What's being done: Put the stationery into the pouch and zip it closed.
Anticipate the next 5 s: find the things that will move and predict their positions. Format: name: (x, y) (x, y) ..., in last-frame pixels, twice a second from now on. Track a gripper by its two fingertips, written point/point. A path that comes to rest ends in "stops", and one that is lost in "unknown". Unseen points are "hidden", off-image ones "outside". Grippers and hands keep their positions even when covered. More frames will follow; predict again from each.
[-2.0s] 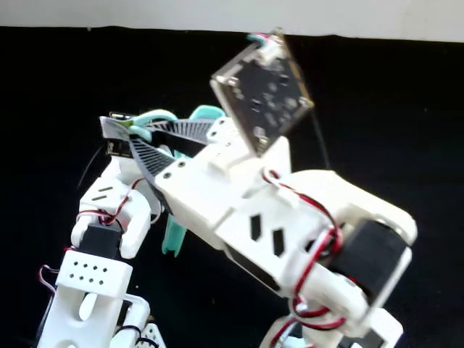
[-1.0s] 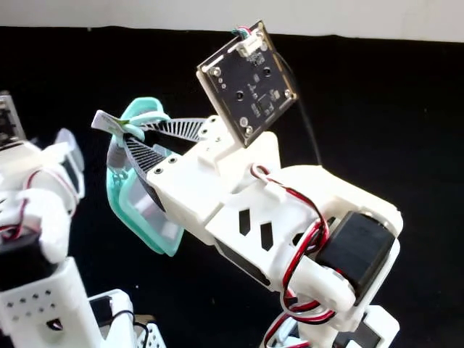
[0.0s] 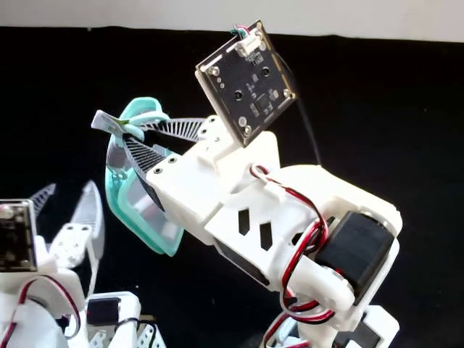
clear zip pouch with mint trim: (146, 176) (146, 176) (146, 176) (145, 174) (145, 172) (144, 174) (141, 180) (140, 183) (139, 183) (134, 182) (134, 181)
left gripper: (55, 184)/(91, 181) (87, 189)/(120, 191) (111, 196)/(140, 200) (114, 189)/(133, 191) (117, 182)/(127, 181) (118, 183)/(124, 182) (113, 194)/(119, 195) (112, 198)/(117, 199) (111, 195)/(117, 197) (110, 183)/(116, 185) (111, 180)/(117, 181)
right gripper: (124, 136)/(139, 126) (122, 136)/(137, 126) (122, 136)/(137, 126) (124, 134)/(139, 124) (126, 132)/(142, 123) (176, 113)/(197, 107) (263, 102)/(287, 98) (234, 146)/(257, 135) (176, 208)/(192, 193) (161, 239)/(174, 219) (143, 238)/(159, 214)

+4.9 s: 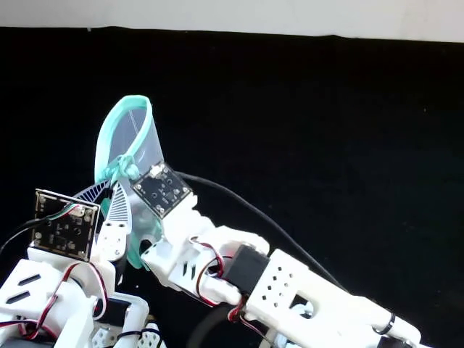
right gripper: (143, 241)/(159, 215) (143, 226)/(158, 209) (143, 211)/(158, 202) (158, 207)/(165, 202) (187, 189)/(195, 186) (167, 221)/(175, 216) (169, 221)/(180, 208) (155, 228)/(178, 214) (152, 236)/(175, 215) (141, 230)/(165, 217) (149, 206)/(157, 203)

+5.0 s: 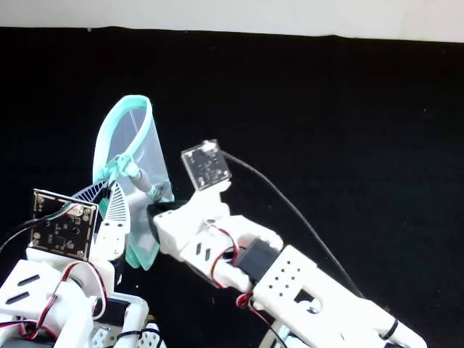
right gripper: (149, 206)/(157, 203) (165, 191)/(172, 189) (167, 220)/(179, 209) (163, 240)/(181, 222) (149, 245)/(174, 222) (143, 236)/(169, 220) (146, 214)/(172, 212) (141, 208)/(160, 206) (171, 180)/(188, 172) (206, 150)/(222, 141) (240, 121)/(255, 113)

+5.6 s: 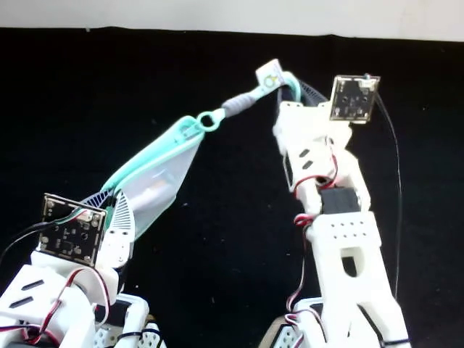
clear zip pouch with mint trim: (149, 178) (152, 179) (151, 176) (150, 171) (131, 184) (131, 185) (146, 181) (151, 165) stops
left gripper: (114, 189)/(120, 190) (117, 189)/(123, 190) (117, 177)/(124, 178) (117, 162)/(123, 164) (100, 138)/(106, 140) (107, 123)/(114, 124) (135, 128)/(146, 129) (139, 132)/(154, 134) (130, 145)/(140, 147) (120, 171)/(127, 173) (98, 197)/(103, 198)
right gripper: (281, 86)/(295, 78) (302, 93)/(314, 81) (293, 131)/(304, 121) (276, 176)/(287, 169) (265, 200)/(276, 195) (265, 186)/(279, 179) (266, 184)/(284, 175) (267, 187)/(289, 177) (270, 188)/(289, 181) (285, 189)/(297, 185) (302, 195)/(307, 194)

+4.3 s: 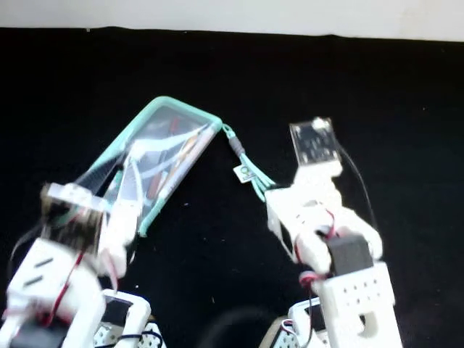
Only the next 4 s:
left gripper: (124, 152)/(131, 155) (115, 199)/(120, 199) (74, 196)/(79, 196) (79, 216)/(84, 217) (86, 240)/(91, 240) (87, 244)/(92, 244) stops
right gripper: (272, 189)/(289, 183) (304, 190)/(309, 189) (299, 204)/(304, 202) (296, 217)/(301, 216) (299, 242)/(305, 241) (300, 247)/(306, 246) stops

